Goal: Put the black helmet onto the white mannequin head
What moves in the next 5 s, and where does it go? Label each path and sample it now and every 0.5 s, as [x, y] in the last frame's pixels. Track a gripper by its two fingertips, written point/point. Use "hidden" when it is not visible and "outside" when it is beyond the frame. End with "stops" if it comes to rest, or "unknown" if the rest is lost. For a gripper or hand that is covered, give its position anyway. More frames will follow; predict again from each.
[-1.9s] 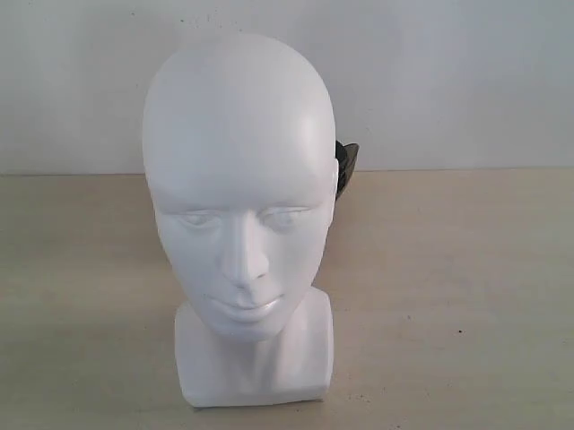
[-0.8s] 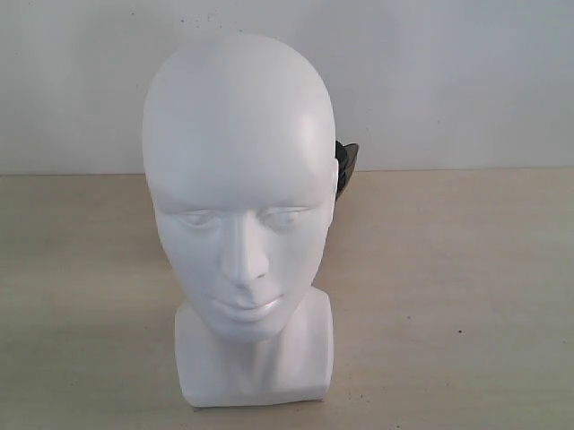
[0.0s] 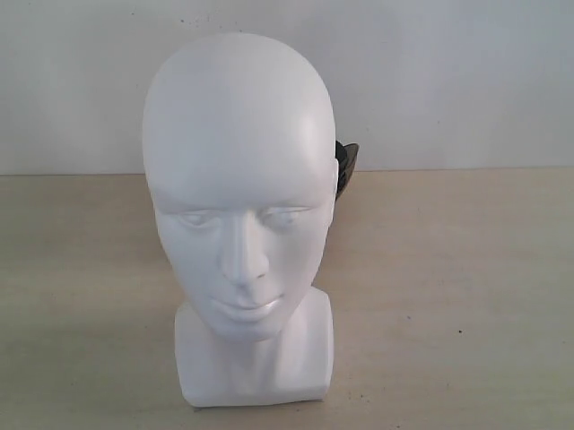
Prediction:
black helmet with visor: [271, 186] [271, 186] [271, 186] [271, 186] [271, 186] [267, 186] [263, 186] [318, 179] [422, 269] [473, 317] [482, 318]
black robot gripper: outside [475, 204]/[473, 245] [365, 154]/[394, 180] [335, 136]/[361, 179] [321, 145]/[342, 184] [318, 157]/[334, 186] [315, 169]/[326, 189] [375, 165]/[387, 180] [491, 234]/[506, 248] [546, 278]/[563, 290] [554, 283]/[571, 297]

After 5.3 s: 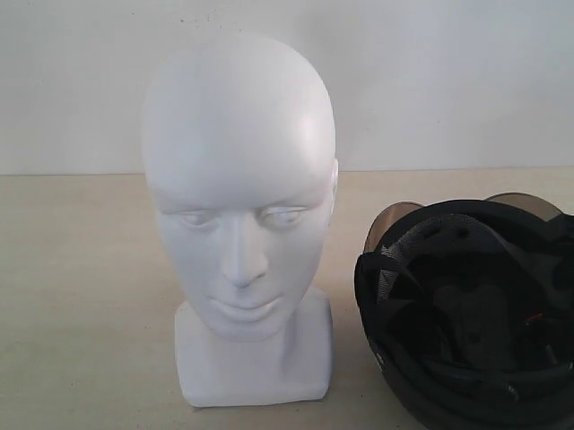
black helmet with visor: [484, 315] [479, 312] [487, 313] [489, 314] [489, 313] [491, 313] [494, 313] [493, 313] [483, 302] [473, 292] [468, 291]
black robot gripper: [558, 281]/[572, 296] [548, 265]/[567, 278] [562, 274]/[572, 287] outside outside outside outside outside outside outside outside

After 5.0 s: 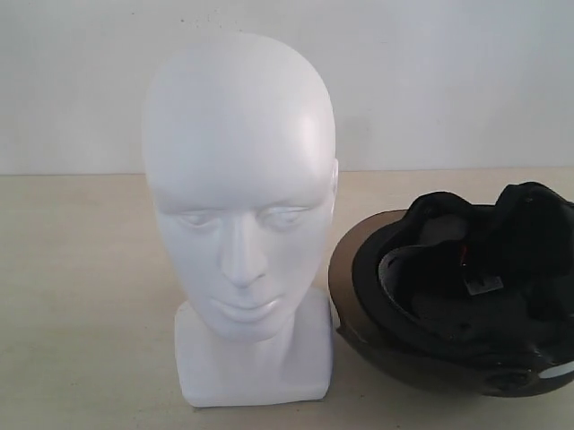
black helmet with visor: [468, 291] [468, 291] [475, 297] [482, 303] [490, 305] [494, 301] [492, 297] [489, 294] [489, 294] [488, 294] [490, 288]
black robot gripper: outside outside outside outside outside outside [474, 312]/[487, 368] [468, 326]/[457, 389] [471, 323]/[475, 377] [474, 321]/[493, 365] [475, 314]/[491, 358]

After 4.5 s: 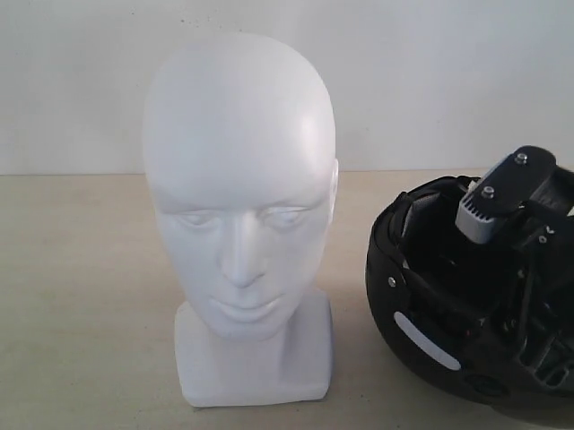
black helmet with visor: [488, 294] [490, 288] [491, 283] [490, 282] [490, 282] [495, 281] [511, 280] [514, 271] [512, 260] [515, 184] [490, 68]
black robot gripper: [474, 321]/[493, 365] [475, 314]/[491, 358] [477, 311]/[489, 354] [486, 321]/[491, 371] [489, 325]/[488, 379] [485, 323]/[481, 374] [490, 326]/[481, 370] [476, 267]/[464, 310] [456, 191]/[443, 236] [470, 78]/[452, 107] outside

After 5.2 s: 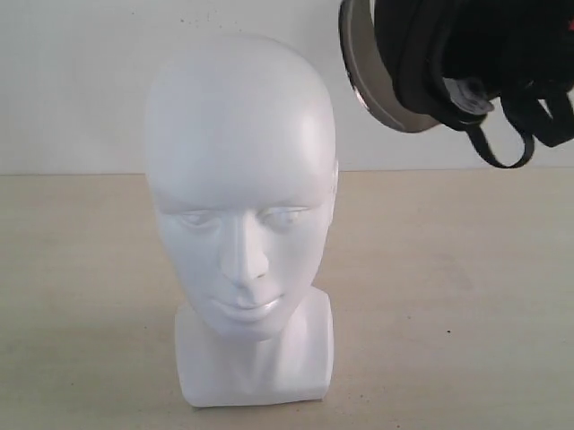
black helmet with visor: [466, 22] [395, 0] [347, 0] [293, 0] [207, 0] [170, 0] [146, 0] [143, 1] [159, 5] [167, 8] [176, 9]
black robot gripper: outside outside outside outside outside outside outside outside [263, 6]/[267, 0] [277, 11]/[281, 0] [293, 17]/[298, 0]

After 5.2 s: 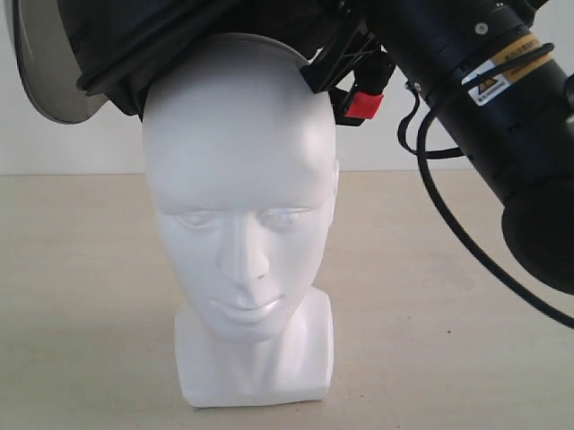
black helmet with visor: [179, 9] [179, 9] [179, 11] [181, 14] [185, 18] [191, 23] [197, 33] [203, 44] [204, 58] [203, 73] [203, 77]
black robot gripper: [300, 20]/[305, 0] [300, 20]/[305, 0] [302, 20]/[307, 0] [305, 21]/[312, 0] [309, 25]/[318, 0] [314, 31]/[325, 6] [319, 41]/[331, 15] [323, 51]/[337, 27] [325, 65]/[340, 42] [325, 82]/[341, 59] [325, 88]/[351, 53]

